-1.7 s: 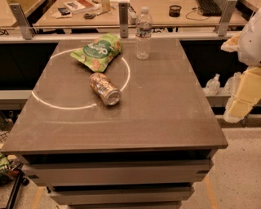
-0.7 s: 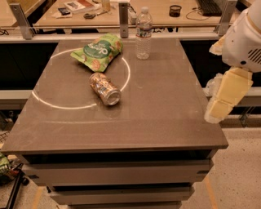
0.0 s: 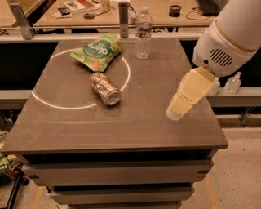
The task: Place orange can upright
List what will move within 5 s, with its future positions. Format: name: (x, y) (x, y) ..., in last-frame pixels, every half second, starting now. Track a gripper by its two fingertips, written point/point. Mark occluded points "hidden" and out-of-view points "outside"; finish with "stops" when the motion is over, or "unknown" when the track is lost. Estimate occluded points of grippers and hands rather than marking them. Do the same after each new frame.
robot gripper: (173, 117)/(196, 60) (151, 101)/(179, 50) (139, 93)/(169, 46) (129, 88)/(163, 45) (119, 84)/(156, 46) (103, 82)/(148, 53) (87, 80)/(139, 59) (76, 80)/(132, 66) (73, 83)/(128, 71) (70, 86)/(124, 77) (77, 90)/(118, 82)

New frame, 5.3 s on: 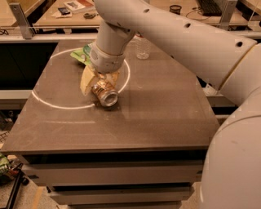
orange can: (103, 90) (102, 91) (96, 84) (91, 71) (90, 53) (93, 49) (93, 47) (103, 48) (112, 49) (119, 58) (126, 67)
robot gripper: (85, 93)/(113, 84) (88, 94)/(111, 85) (84, 85)/(104, 77) (79, 71)/(97, 63) (78, 54)/(93, 47) (82, 52)/(95, 44) (83, 52)/(96, 43) (92, 52)/(105, 42) (102, 52)/(113, 40) (110, 61)/(122, 50) (117, 71)/(131, 60)

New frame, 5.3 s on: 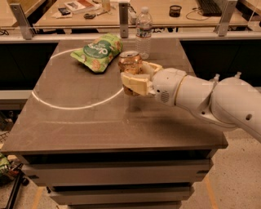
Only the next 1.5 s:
orange can: (131, 73) (133, 79) (134, 84) (133, 85)
robot gripper: (122, 78)/(137, 66) (123, 83)/(138, 71) (124, 89)/(139, 77) (123, 90)/(139, 78)

